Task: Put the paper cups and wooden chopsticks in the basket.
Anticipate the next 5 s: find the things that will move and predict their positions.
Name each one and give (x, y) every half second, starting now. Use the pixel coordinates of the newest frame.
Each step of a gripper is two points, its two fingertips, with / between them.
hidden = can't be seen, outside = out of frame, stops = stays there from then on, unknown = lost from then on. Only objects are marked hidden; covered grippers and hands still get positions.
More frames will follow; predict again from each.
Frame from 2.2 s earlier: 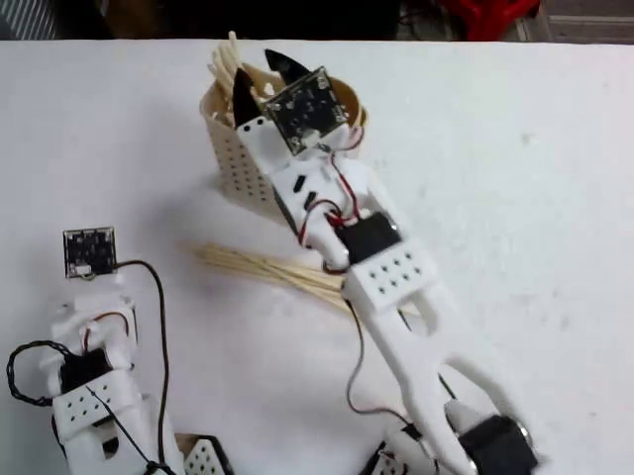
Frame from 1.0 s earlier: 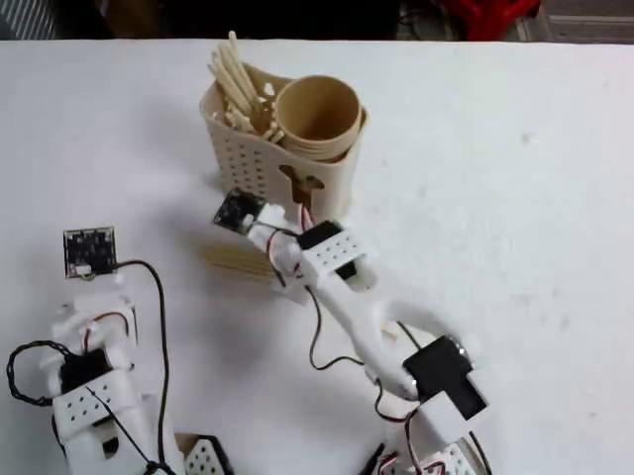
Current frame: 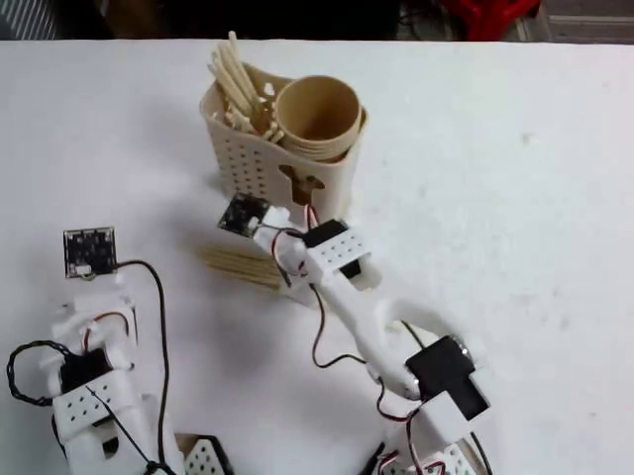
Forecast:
wooden chopstick: (285, 269) (295, 238) (266, 158) (239, 66) (242, 76) (244, 96) (246, 116) (247, 124) stops
wooden chopstick: (285, 288) (285, 292) (285, 292) (285, 292) (285, 292) (285, 292) (285, 292) (285, 290) (284, 286) (283, 257) (240, 159)
wooden chopstick: (283, 283) (283, 283) (283, 283) (283, 283) (283, 283) (283, 283) (283, 283) (284, 282) (284, 281) (289, 258) (254, 179)
right gripper: (268, 269)/(272, 262) (267, 231)/(272, 225) (233, 114)/(239, 109) (208, 7)/(215, 3) (211, 24)/(236, 10) (230, 136)/(247, 118) (248, 248)/(257, 227) (257, 288)/(262, 270) (259, 281)/(262, 270) (257, 247)/(261, 240) (232, 164)/(239, 157)

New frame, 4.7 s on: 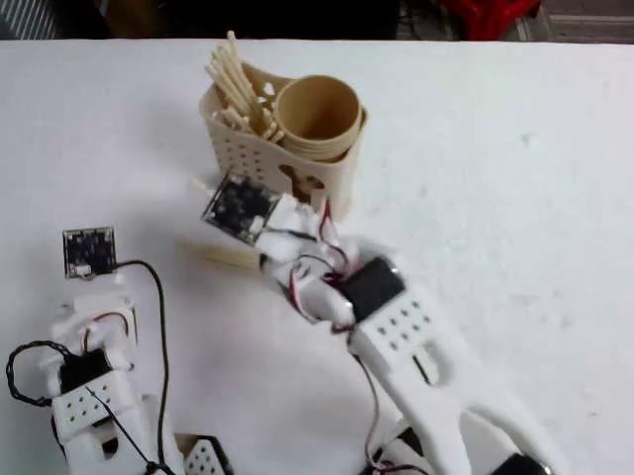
wooden chopstick: (282, 237) (212, 106) (242, 48) (233, 37) (229, 59) (237, 100) (247, 134) stops
wooden chopstick: (292, 243) (229, 136) (248, 62) (239, 48) (236, 61) (254, 67) (302, 67) (302, 90) stops
right gripper: (256, 227)/(261, 220) (217, 122)/(224, 116) (221, 22)/(229, 17) (214, 12)/(222, 8) (218, 48)/(230, 44) (222, 64)/(245, 54) (230, 61)/(262, 47) (245, 92)/(275, 74) (281, 166)/(306, 144) (247, 282)/(256, 257) (253, 276)/(262, 254)

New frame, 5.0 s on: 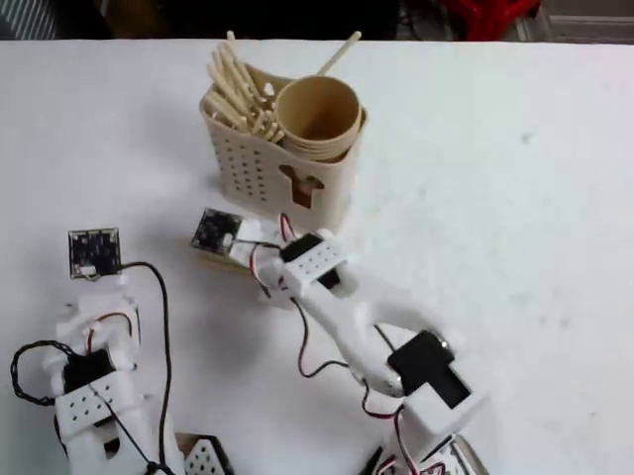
wooden chopstick: (285, 278) (285, 281) (285, 293) (286, 296) (286, 299) (286, 301) hidden hidden (289, 291) (279, 234) (244, 132)
wooden chopstick: (288, 273) (288, 276) (287, 288) (288, 291) (288, 294) (288, 297) hidden hidden (291, 287) (281, 231) (248, 129)
right gripper: (253, 276)/(262, 254) (252, 278)/(261, 257) (250, 281)/(254, 272) (251, 254)/(258, 244) (253, 227)/(262, 215) (251, 227)/(262, 211) (244, 285)/(254, 262) (245, 293)/(252, 277) (251, 276)/(255, 269) (243, 211)/(249, 204) (208, 90)/(216, 83)

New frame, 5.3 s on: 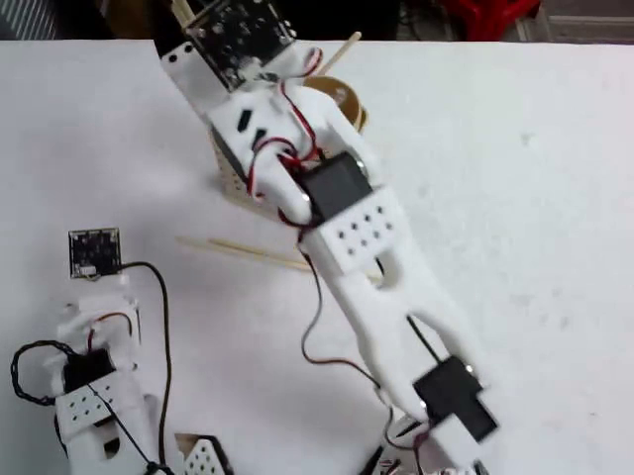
wooden chopstick: (224, 71) (225, 76) (227, 81) (234, 112) (242, 142) stops
wooden chopstick: (228, 67) (235, 72) (243, 76) (246, 103) (247, 129) stops
wooden chopstick: (295, 260) (295, 260) (295, 260) (295, 260) (295, 260) (295, 260) (295, 261) (295, 264) (292, 278) hidden (291, 273)
wooden chopstick: (262, 257) (262, 257) (262, 257) (262, 257) (262, 257) (262, 257) (262, 257) (263, 260) (272, 275) hidden (273, 270)
right gripper: (187, 17)/(196, 11) (210, 47)/(227, 36) (232, 76)/(257, 60) (243, 165)/(262, 144) (247, 250)/(257, 226) (237, 260)/(245, 238) (246, 260)/(253, 243) (251, 257)/(254, 247) (256, 257)/(264, 241) (250, 280)/(258, 259) (252, 264)/(256, 256)

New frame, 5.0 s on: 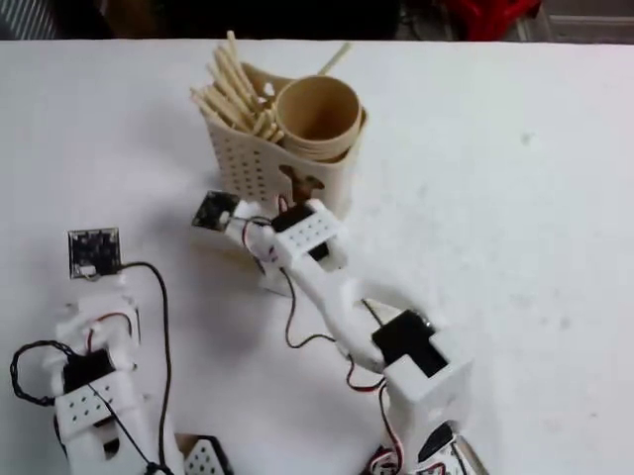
wooden chopstick: (291, 273) (271, 205) (251, 137) (231, 69) (239, 54) (246, 59) (248, 108) (249, 115) stops
wooden chopstick: (273, 270) (257, 199) (240, 128) (224, 57) (234, 44) (242, 53) (245, 109) (246, 118) stops
left gripper: (104, 291)/(114, 291) (104, 291)/(114, 291) (104, 291)/(114, 291) (104, 291)/(114, 291) (104, 291)/(114, 291) (104, 291)/(114, 291) (106, 291)/(116, 291) (117, 287)/(127, 288) (114, 278)/(124, 279) (141, 270)/(150, 273) (154, 258)/(164, 260)
right gripper: (252, 264)/(256, 256) (233, 183)/(239, 176) (215, 103)/(223, 96) (197, 22)/(206, 16) (215, 18)/(224, 13) (229, 21)/(241, 14) (243, 69)/(266, 55) (306, 221)/(320, 211) (353, 303)/(363, 296) (394, 300)/(405, 296) (428, 293)/(438, 291)

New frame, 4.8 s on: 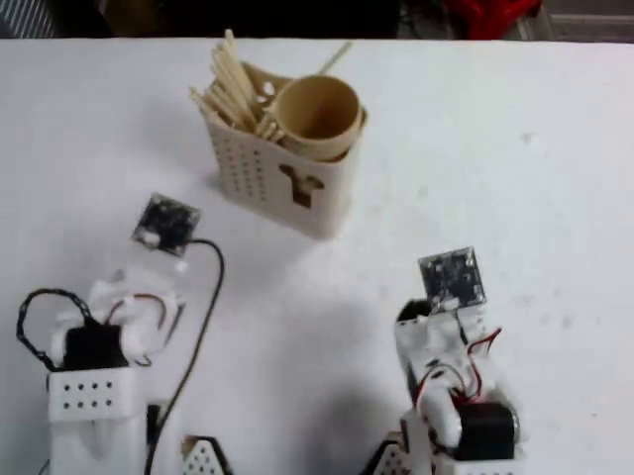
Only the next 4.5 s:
left gripper: (157, 265)/(166, 269) (164, 254)/(174, 256) (180, 257)/(190, 259) stops
right gripper: (419, 299)/(430, 296) (432, 286)/(441, 285) (429, 296)/(439, 295) (427, 319)/(437, 318) stops

